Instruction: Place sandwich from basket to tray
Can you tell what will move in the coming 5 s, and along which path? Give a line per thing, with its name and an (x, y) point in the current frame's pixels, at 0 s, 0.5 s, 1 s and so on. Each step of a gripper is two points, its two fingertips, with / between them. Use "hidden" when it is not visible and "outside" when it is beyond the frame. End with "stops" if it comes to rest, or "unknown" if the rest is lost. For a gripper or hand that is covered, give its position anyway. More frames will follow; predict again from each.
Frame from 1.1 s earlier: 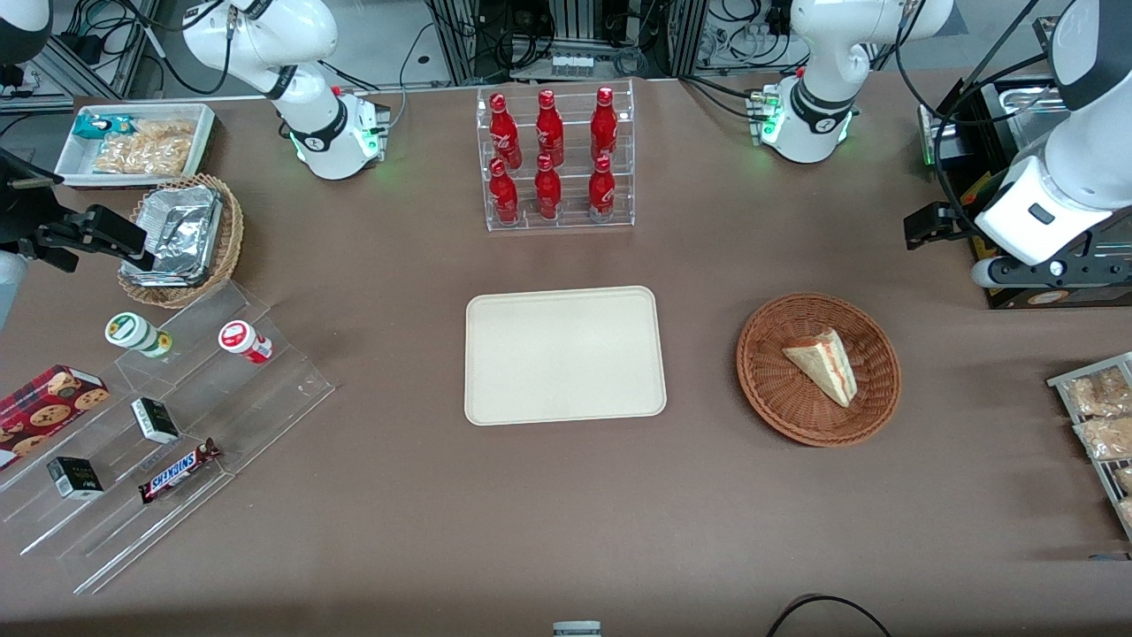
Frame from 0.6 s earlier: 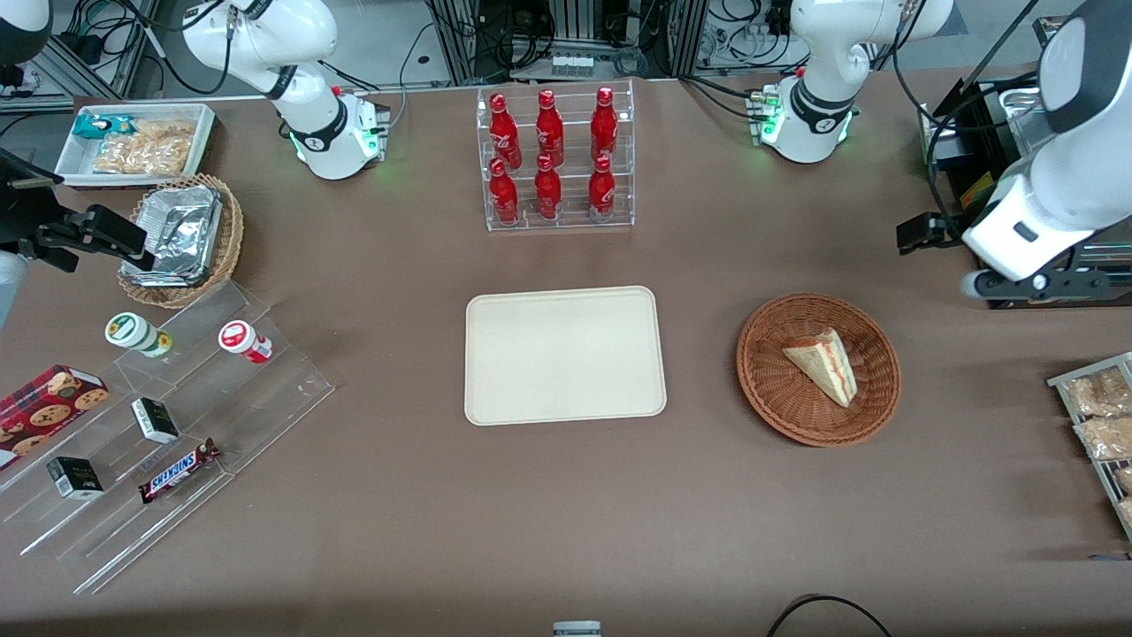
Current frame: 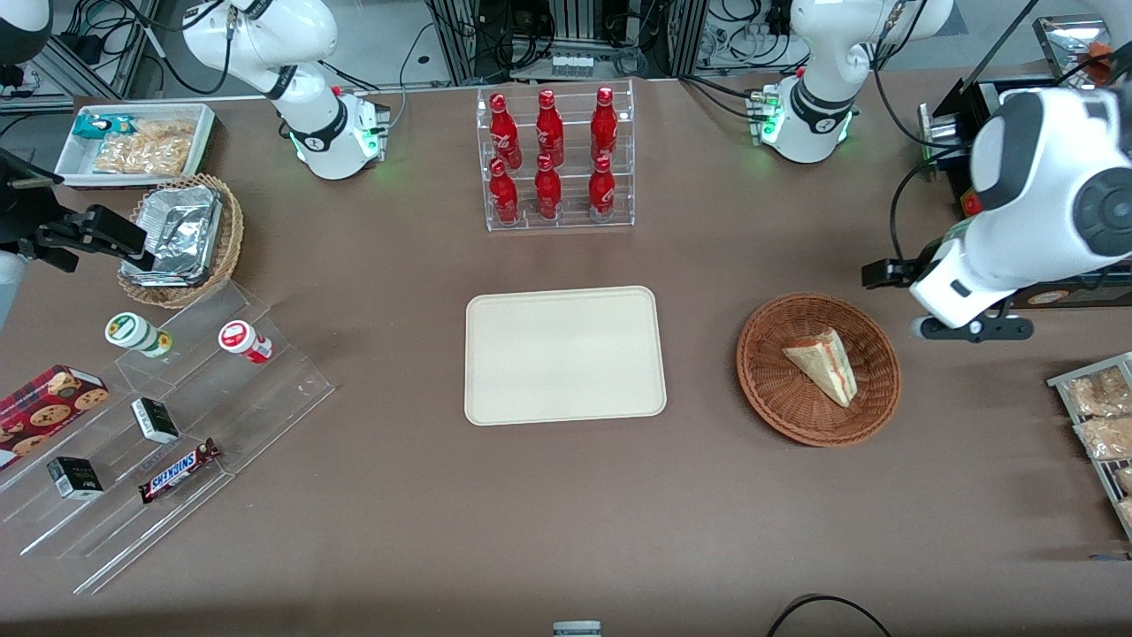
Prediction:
triangular sandwich: (823, 364) (823, 364) (823, 364) (823, 364) (823, 364) (823, 362) (812, 348) (749, 347) (685, 346) (620, 345) (569, 344)
gripper: (871, 283)/(932, 283) (843, 311)/(896, 303) (835, 337)/(874, 307) (829, 358)/(855, 320) (817, 367)/(842, 329) (814, 361)/(828, 340) (821, 333)/(828, 327) (759, 321)/(767, 319) (673, 322)/(681, 320) (601, 322)/(608, 320) (562, 320)/(569, 318)

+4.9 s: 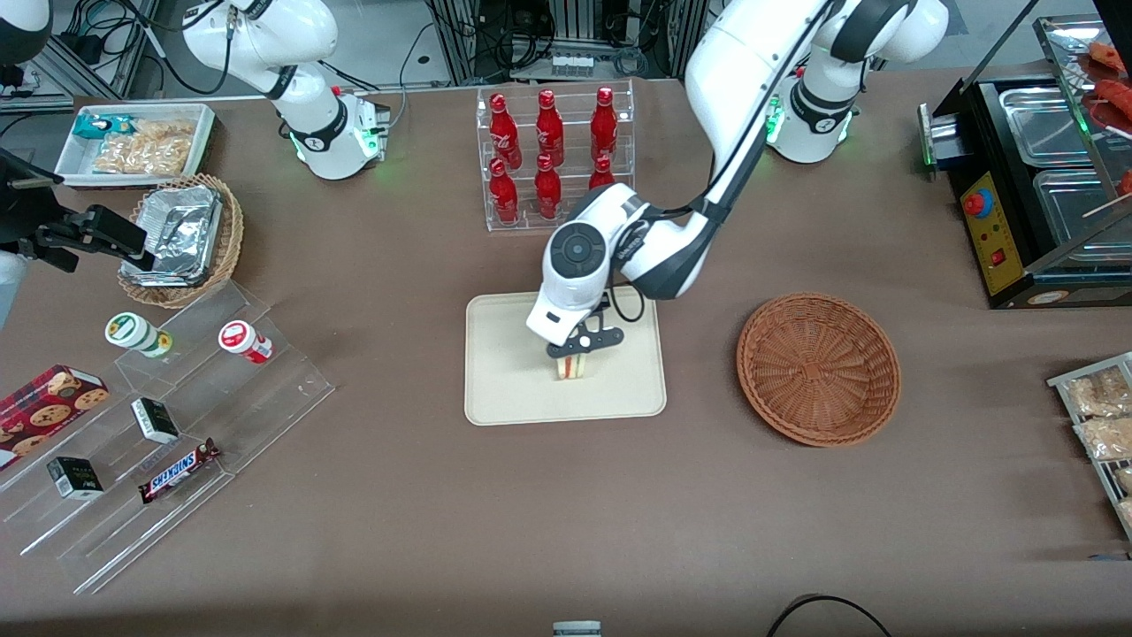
gripper: (567, 322)/(574, 320) (561, 327)/(568, 325) (561, 330)/(571, 328) (538, 334)/(580, 323) (564, 313)/(616, 299) (626, 309)/(679, 290) (697, 316)/(752, 297) (748, 311)/(805, 293) (805, 276)/(868, 265) (854, 258)/(921, 253) (916, 233)/(985, 233)

